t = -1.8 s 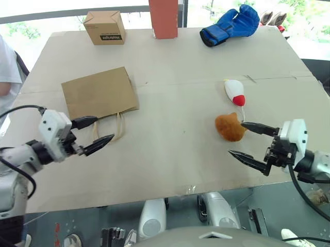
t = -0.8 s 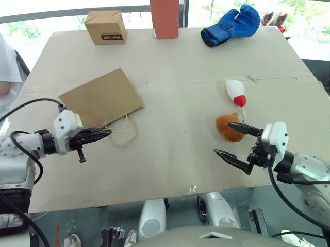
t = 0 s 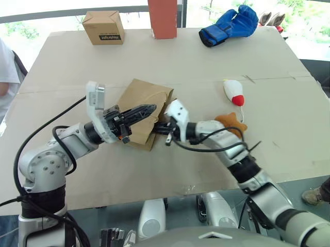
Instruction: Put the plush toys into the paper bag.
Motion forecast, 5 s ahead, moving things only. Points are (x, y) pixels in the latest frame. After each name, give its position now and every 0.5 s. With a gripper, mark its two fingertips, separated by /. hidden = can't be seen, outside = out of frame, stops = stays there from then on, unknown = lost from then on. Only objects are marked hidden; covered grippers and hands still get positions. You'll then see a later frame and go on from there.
brown paper bag: (142, 114) (135, 112) (132, 114) (136, 115) (142, 116) (142, 119) (144, 117) (148, 116) (150, 115) (150, 115) (143, 117)
brown plush toy: (231, 127) (231, 127) (231, 127) (211, 118) (186, 106) (163, 111) (161, 113) (161, 116) (162, 119) (162, 119) hidden
white and red plush toy: (235, 92) (235, 92) (235, 92) (235, 92) (235, 92) (235, 92) (235, 92) (235, 92) (235, 92) (223, 91) hidden
left gripper: (156, 105)/(156, 107) (127, 69)/(129, 72) (128, 78)/(130, 81) (138, 82)/(139, 84) (148, 81)/(149, 83) (159, 79)/(159, 81) (160, 77)/(160, 79) (158, 78)/(159, 80) (156, 77)/(157, 79) (156, 73)/(157, 75) (162, 70)/(163, 72)
right gripper: (147, 126)/(147, 129) (141, 125)/(140, 129) (168, 102)/(161, 117) (172, 96)/(165, 110) (168, 95)/(164, 106) (156, 107)/(155, 117) (152, 108)/(152, 119) (169, 97)/(163, 116) (210, 84)/(203, 103) (223, 87)/(220, 96) (173, 101)/(172, 110)

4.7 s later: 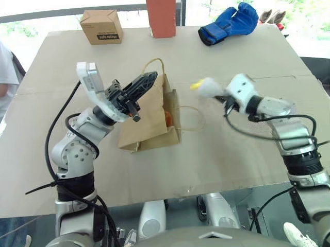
brown paper bag: (150, 115) (139, 118) (136, 119) (136, 117) (141, 113) (151, 106) (162, 99) (171, 89) (178, 88) (177, 84) (179, 77)
brown plush toy: (162, 119) hidden hidden (151, 122) (154, 119) (162, 111) (170, 103) (180, 94) (186, 91) (181, 83) (188, 77)
white and red plush toy: (211, 89) hidden hidden (148, 117) (149, 113) (151, 106) (153, 99) (164, 88) (170, 86) (169, 79) (174, 73)
left gripper: (156, 72)/(157, 74) (166, 69)/(167, 71) (164, 78)/(165, 80) (149, 77)/(150, 79) (135, 67)/(137, 70) (130, 54)/(132, 57) (125, 42)/(127, 44) (139, 59)/(145, 65) (152, 81)/(163, 91) (163, 96)/(180, 110) (159, 91)/(179, 101)
right gripper: (215, 91)/(212, 97) (145, 109)/(145, 118) (135, 110)/(135, 121) (167, 105)/(165, 125) (192, 101)/(186, 119) (191, 82)/(187, 92) (190, 63)/(188, 65) (193, 67)/(192, 70) (194, 88)/(193, 91) (183, 98)/(182, 100) (173, 103)/(173, 107)

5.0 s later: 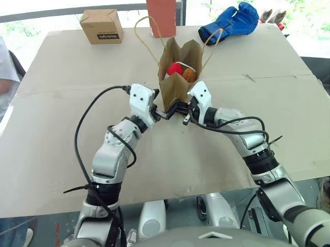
brown paper bag: (179, 77) (184, 77) (178, 70) (178, 65) (188, 64) (185, 66) (182, 67) (177, 72) (176, 75) (176, 75) (168, 73)
brown plush toy: (188, 77) (192, 76) (184, 67) (184, 62) (195, 60) (192, 60) (189, 59) (183, 65) (182, 71) (183, 72) (174, 70)
white and red plush toy: (174, 73) (177, 73) (172, 65) (173, 60) (185, 60) (183, 60) (180, 59) (172, 66) (169, 71) (169, 72) (162, 71)
left gripper: (159, 91)/(179, 101) (166, 94)/(186, 104) (169, 83)/(189, 94) (173, 84)/(191, 93) (192, 84)/(212, 94) (177, 89)/(197, 99) (162, 94)/(181, 104) (148, 99)/(168, 109) (153, 101)/(170, 113) (162, 97)/(180, 108) (160, 94)/(180, 102)
right gripper: (173, 103)/(173, 107) (191, 113)/(190, 116) (186, 82)/(185, 84) (184, 83)/(183, 85) (217, 73)/(204, 85) (211, 69)/(201, 78) (205, 64)/(198, 71) (193, 66)/(189, 71) (194, 85)/(180, 89) (214, 86)/(209, 90) (193, 79)/(191, 82)

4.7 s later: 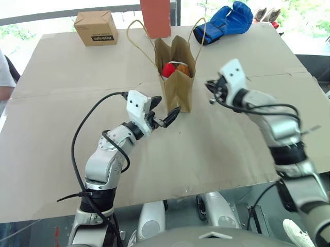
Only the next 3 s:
brown paper bag: (176, 75) (162, 73) (153, 71) (152, 69) (160, 68) (175, 80) (182, 97)
brown plush toy: (183, 72) (168, 69) (158, 68) (159, 66) (160, 65) hidden hidden
white and red plush toy: (169, 72) (157, 70) (148, 69) (147, 67) (152, 64) (165, 73) (172, 91)
left gripper: (162, 97)/(180, 107) (159, 91)/(179, 100) (152, 88)/(174, 94) (150, 89)/(166, 90) (157, 89)/(162, 89) (155, 96)/(157, 98) (151, 111)/(152, 113)
right gripper: (207, 81)/(205, 84) (183, 78)/(182, 81) (169, 77)/(167, 79) (168, 77)/(166, 80) (177, 76)/(176, 79) (198, 91)/(197, 94) (212, 118)/(210, 121)

